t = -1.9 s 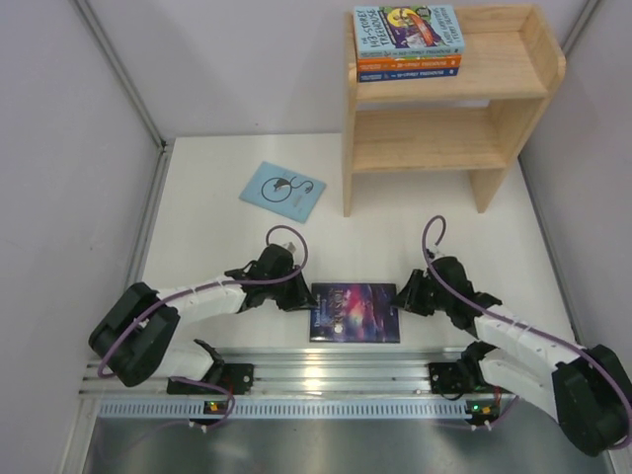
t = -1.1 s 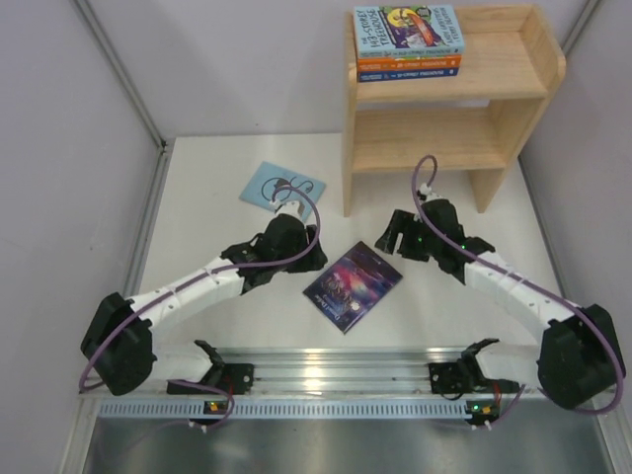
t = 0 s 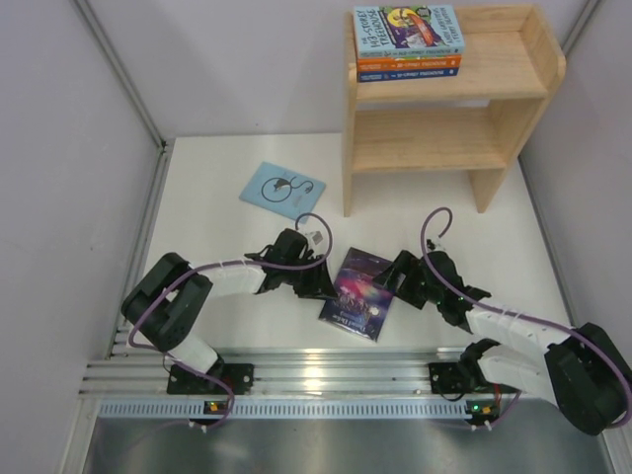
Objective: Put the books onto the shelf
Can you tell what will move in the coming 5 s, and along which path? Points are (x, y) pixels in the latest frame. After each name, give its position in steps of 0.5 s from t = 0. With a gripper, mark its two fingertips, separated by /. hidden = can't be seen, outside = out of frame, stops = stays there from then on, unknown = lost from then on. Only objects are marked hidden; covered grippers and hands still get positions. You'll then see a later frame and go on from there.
dark purple galaxy-cover book: (358, 293) (360, 293) (362, 293) (364, 294) (366, 293) (382, 249) (419, 192) (440, 156) (431, 135) (420, 129) (406, 127)
robot's left gripper: (327, 297)/(338, 296) (333, 290)/(340, 289) (335, 290)/(338, 289) (338, 294)/(340, 293) (338, 296)/(343, 293) (313, 225)/(331, 213) (292, 233)/(312, 226) (291, 237)/(312, 230) (287, 233)/(309, 225) stops
robot's right gripper: (375, 279)/(395, 292) (374, 284)/(395, 295) (373, 281)/(389, 291) (371, 291)/(380, 298) (374, 295)/(376, 297) (386, 254)/(389, 256) (428, 190)/(430, 193) (436, 159)/(438, 163) (427, 138)/(428, 142) (420, 131)/(420, 135) (399, 129)/(400, 133)

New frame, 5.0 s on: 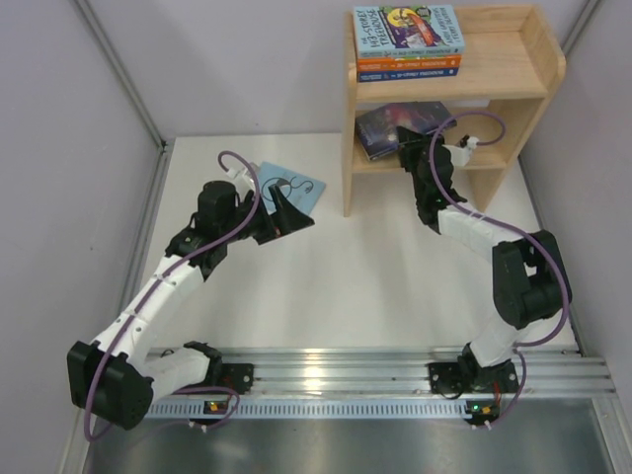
dark purple galaxy-cover book: (406, 127) (401, 130) (396, 131) (395, 133) stops
robot's left gripper: (291, 230)/(312, 221) (293, 228)/(314, 220) (294, 228)/(315, 219) (295, 229)/(315, 220) (294, 228)/(314, 219) (291, 227)/(312, 217) (275, 209)/(295, 196) (232, 175)/(252, 161) (237, 178)/(253, 172) (249, 188)/(256, 185) (249, 220)/(250, 219)
robot's right gripper: (399, 129)/(400, 133) (392, 132)/(394, 141) (381, 138)/(384, 148) (377, 139)/(381, 150) (371, 143)/(377, 157) (372, 145)/(380, 160) (377, 159)/(386, 173) (358, 230)/(370, 238) (356, 240)/(369, 245) (350, 249)/(362, 253) (355, 260)/(367, 263)

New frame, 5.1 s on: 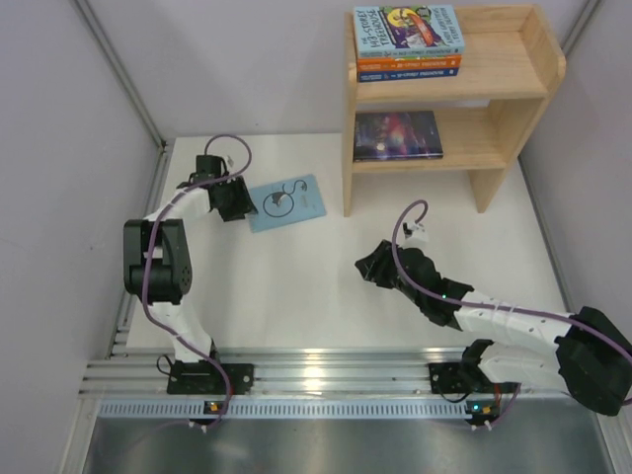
light blue book: (284, 203) (284, 203) (290, 207) (310, 240) (320, 252) (327, 258) (334, 263) (337, 267) (339, 271) (344, 278) (348, 281)
robot's left gripper: (244, 217)/(256, 212) (249, 178)/(264, 178) (270, 189)/(282, 189) (282, 233)/(292, 233) (280, 264)/(295, 262) (283, 259)/(295, 255) (305, 274)/(312, 272) (305, 267)/(314, 264) (311, 275)/(314, 274) (318, 279)/(319, 279) (320, 281)/(322, 280)
robot's right gripper: (357, 262)/(370, 265) (368, 256)/(382, 259) (372, 257)/(387, 259) (374, 269)/(389, 272) (368, 279)/(384, 284) (346, 260)/(362, 265) (349, 263)/(366, 269) (354, 246)/(371, 250) (349, 256)/(363, 262) (349, 274)/(360, 279) (358, 281)/(359, 282)

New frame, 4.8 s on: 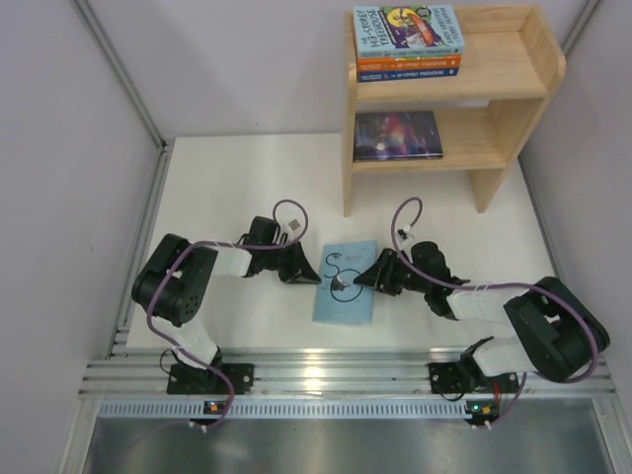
light blue book: (346, 281) (352, 279) (400, 222) (435, 161) (441, 131) (423, 122) (410, 114) (403, 115) (398, 120) stops
robot's left gripper: (320, 281)/(321, 280) (314, 272)/(326, 266) (298, 228)/(318, 221) (293, 232)/(314, 225) (295, 231)/(315, 224) stops
robot's right gripper: (355, 280)/(361, 282) (364, 281)/(365, 281) (406, 233)/(407, 234) (442, 171)/(443, 173) (441, 143)/(442, 145) (424, 132)/(425, 134) (410, 120)/(410, 122) (402, 121)/(402, 123) (389, 130)/(389, 133) stops

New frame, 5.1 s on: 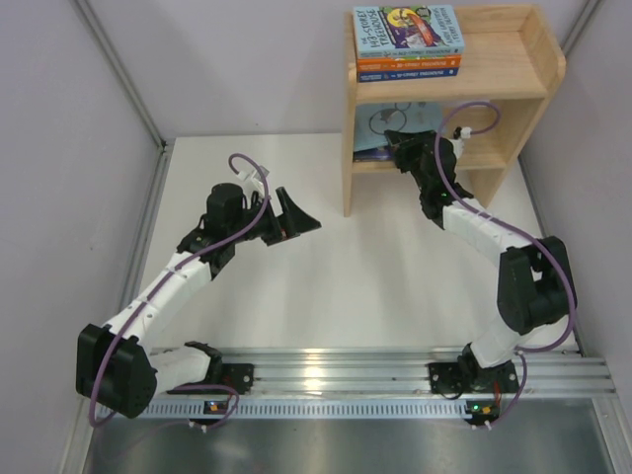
robot's right gripper: (386, 134)/(386, 137) (386, 135)/(386, 138) (374, 138)/(378, 146) (367, 141)/(372, 149) (368, 146)/(374, 154) (432, 134)/(435, 137) (455, 141)/(455, 141) (455, 137)/(455, 138) (447, 138)/(447, 138) (445, 134)/(445, 134) (448, 136)/(450, 138)

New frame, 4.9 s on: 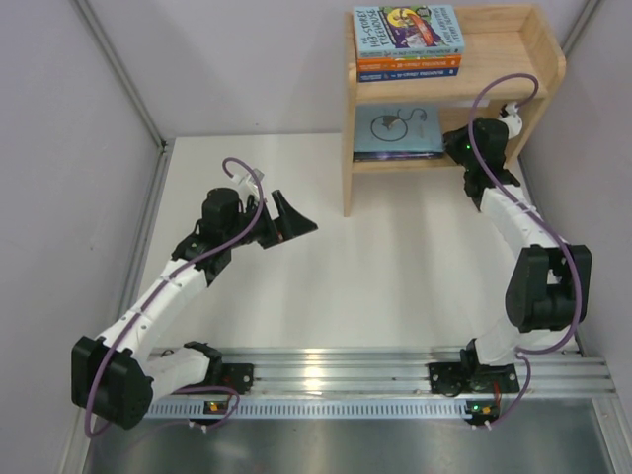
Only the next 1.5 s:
robot's left gripper: (296, 234)/(316, 225) (292, 211)/(314, 206) (271, 198)/(296, 202) (270, 216)/(294, 221)
robot's right gripper: (447, 135)/(449, 137) (463, 151)/(468, 157) (437, 200)/(467, 211) (438, 223)/(468, 229)

